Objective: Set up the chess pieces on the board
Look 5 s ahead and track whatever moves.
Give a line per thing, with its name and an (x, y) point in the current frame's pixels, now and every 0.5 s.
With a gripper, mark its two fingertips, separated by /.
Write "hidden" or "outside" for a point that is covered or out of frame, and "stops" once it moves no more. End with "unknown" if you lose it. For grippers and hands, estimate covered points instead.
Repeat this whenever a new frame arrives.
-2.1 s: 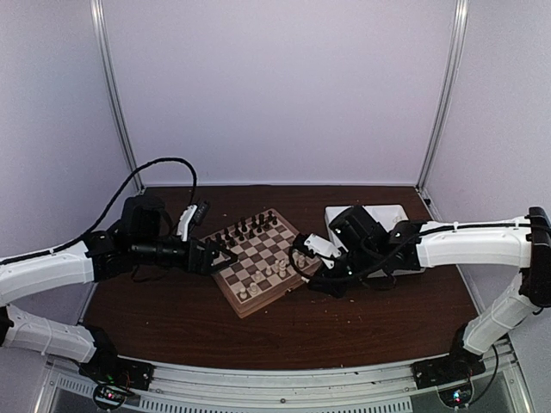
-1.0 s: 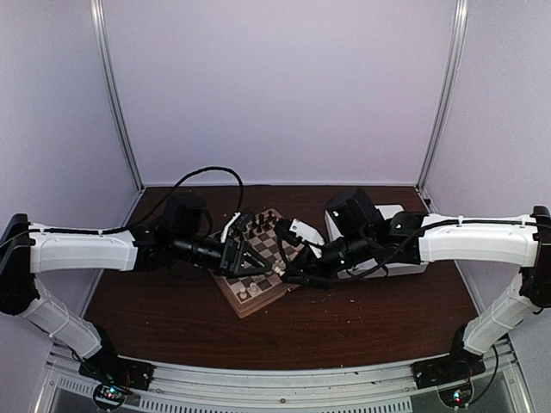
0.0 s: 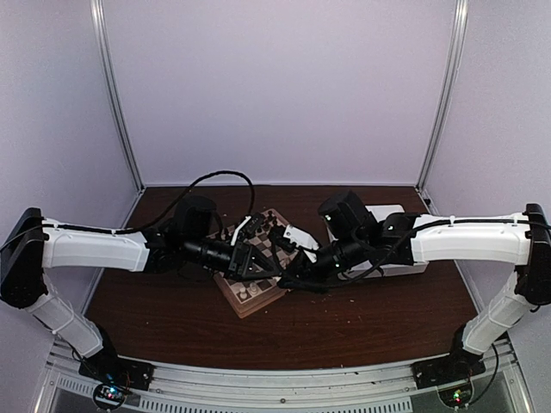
white pawn: (277, 275) (277, 276) hidden hidden (273, 277) (240, 280) (239, 277) (244, 278) (246, 280) stops
robot's left gripper: (275, 275)/(279, 273) (276, 276)/(280, 274) (277, 278)/(280, 276) (278, 277)/(278, 276) (270, 271)/(271, 271) (235, 275)/(237, 276) (238, 272)/(240, 274) (244, 273)/(246, 274) (245, 277)/(247, 278) stops
robot's right gripper: (279, 286)/(280, 281) (279, 285)/(281, 281) (280, 285)/(281, 280) (279, 283)/(281, 278) (279, 284)/(286, 268) (290, 269)/(310, 239) (293, 263)/(316, 233) (295, 265)/(318, 235) stops

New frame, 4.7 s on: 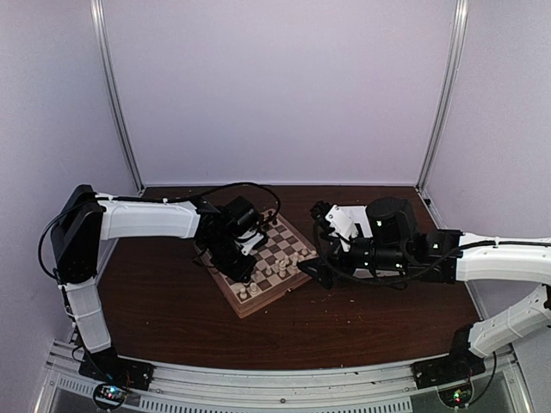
white bishop: hidden hidden hidden hidden hidden (402, 227) (402, 227) hidden hidden hidden (392, 200)
robot's left gripper: (245, 279)/(248, 281) (246, 279)/(250, 281) (245, 278)/(252, 282) (244, 272)/(252, 277) (235, 232)/(245, 238) (224, 201)/(241, 213) (218, 198)/(238, 209) (219, 197)/(239, 207) (221, 200)/(242, 210) (222, 204)/(242, 213) (224, 205)/(244, 215)
robot's right gripper: (298, 265)/(321, 236) (298, 266)/(321, 236) (299, 264)/(322, 234) (302, 260)/(326, 232) (363, 211)/(398, 205) (401, 215)/(418, 220) (393, 220)/(401, 223) (383, 226)/(388, 229) (381, 230)/(387, 233) (389, 234)/(392, 234) (393, 207)/(395, 208)

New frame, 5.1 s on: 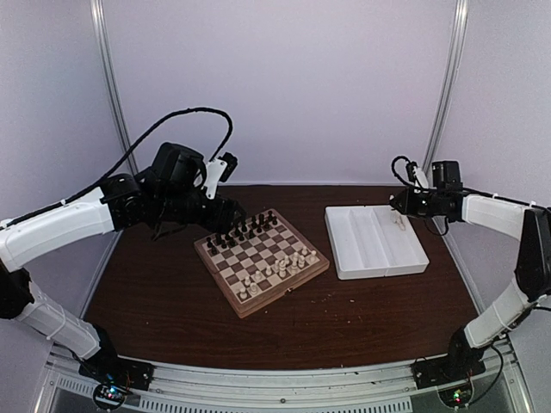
white bishop: (392, 200) (354, 191) (328, 201) (313, 217) (310, 219) (306, 220) (299, 228) (293, 237) (276, 263) (269, 273) (268, 279)
robot's left gripper: (225, 206)/(245, 215) (244, 205)/(262, 213) (276, 196)/(294, 196) (289, 206)/(303, 202) (297, 213)/(307, 210) (301, 218)/(306, 216) (303, 217)/(305, 217) (293, 227)/(295, 227) (275, 260)/(277, 261) (268, 267)/(270, 268) (269, 272)/(271, 274)
robot's right gripper: (390, 203)/(393, 204) (354, 190)/(356, 188) (327, 209)/(328, 205) (313, 226)/(315, 221) (309, 224)/(311, 220) (304, 224)/(306, 220) (303, 227)/(306, 220) (314, 232)/(324, 215) (339, 222)/(359, 208) (345, 221)/(375, 207) (345, 222)/(377, 207)

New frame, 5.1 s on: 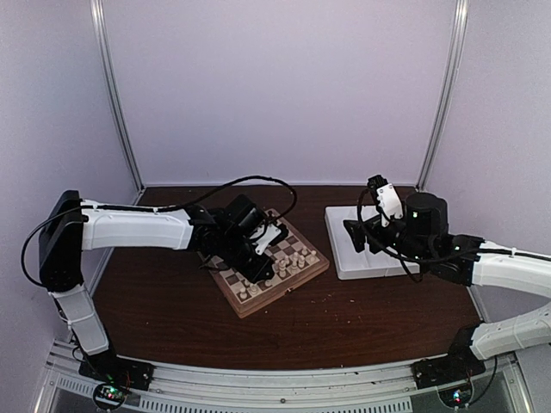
robot's left gripper: (269, 275)/(271, 276) (265, 275)/(268, 277) (265, 276)/(268, 278) (264, 276)/(270, 282) (258, 242)/(268, 251) (246, 224)/(269, 241) (240, 214)/(270, 234) stops
robot's right gripper: (345, 223)/(377, 208) (345, 224)/(377, 209) (345, 224)/(377, 209) (345, 224)/(377, 209) (374, 214)/(402, 209) (402, 218)/(414, 218) (399, 215)/(407, 215) (398, 223)/(404, 224) (399, 224)/(406, 224) (397, 226)/(404, 226) (398, 224)/(401, 225)

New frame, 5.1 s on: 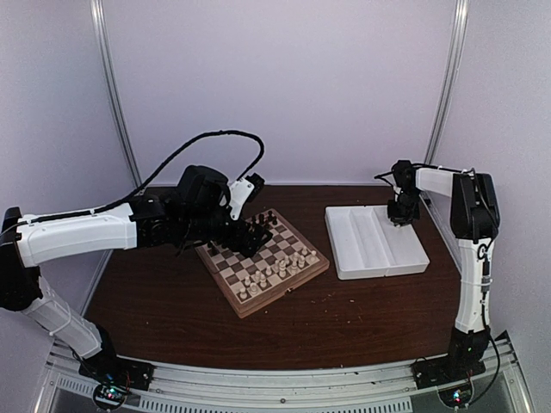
white pawn: hidden hidden (364, 206) (331, 210) (313, 209) (306, 208) (305, 209) (304, 209) (304, 209) (281, 220) (244, 238)
white chess piece: hidden hidden (368, 210) (335, 215) (317, 215) (310, 215) (308, 217) (307, 217) (307, 217) (308, 217) (311, 216)
robot's left gripper: (242, 215)/(270, 236) (244, 216)/(272, 237) (257, 217)/(280, 235) (277, 216)/(300, 226) (291, 211)/(306, 212) (296, 215)/(305, 215) (297, 213)/(304, 213) (299, 213)/(304, 213) (299, 213)/(301, 213) (283, 214)/(285, 214) (236, 238)/(238, 238)
robot's right gripper: (397, 224)/(401, 224) (395, 223)/(399, 223) (363, 219)/(367, 219) (329, 228)/(332, 227) (316, 226)/(319, 225) (309, 226)/(312, 225) (307, 228)/(310, 227) (306, 229)/(309, 227) (306, 229)/(309, 227) (309, 227)/(312, 226) (311, 226)/(314, 225)

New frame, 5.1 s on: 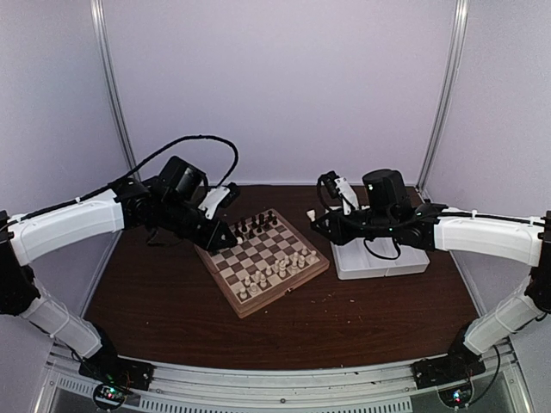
white pawn: (238, 241) (234, 262) (237, 271) (236, 280) (235, 286) stops
white chess piece: (312, 216) (318, 218) (320, 219) stops
robot's left gripper: (233, 242)/(235, 243) (228, 261)/(230, 263) (235, 268)/(236, 270) (233, 277)/(234, 279) (232, 282)/(234, 284) (232, 284)/(233, 286) (231, 283)/(235, 287) (227, 282)/(235, 290) (229, 286)/(233, 289) (231, 286)/(233, 288) (234, 284)/(236, 286)
robot's right gripper: (311, 227)/(315, 225) (319, 229)/(322, 228) (321, 229)/(324, 228) stops

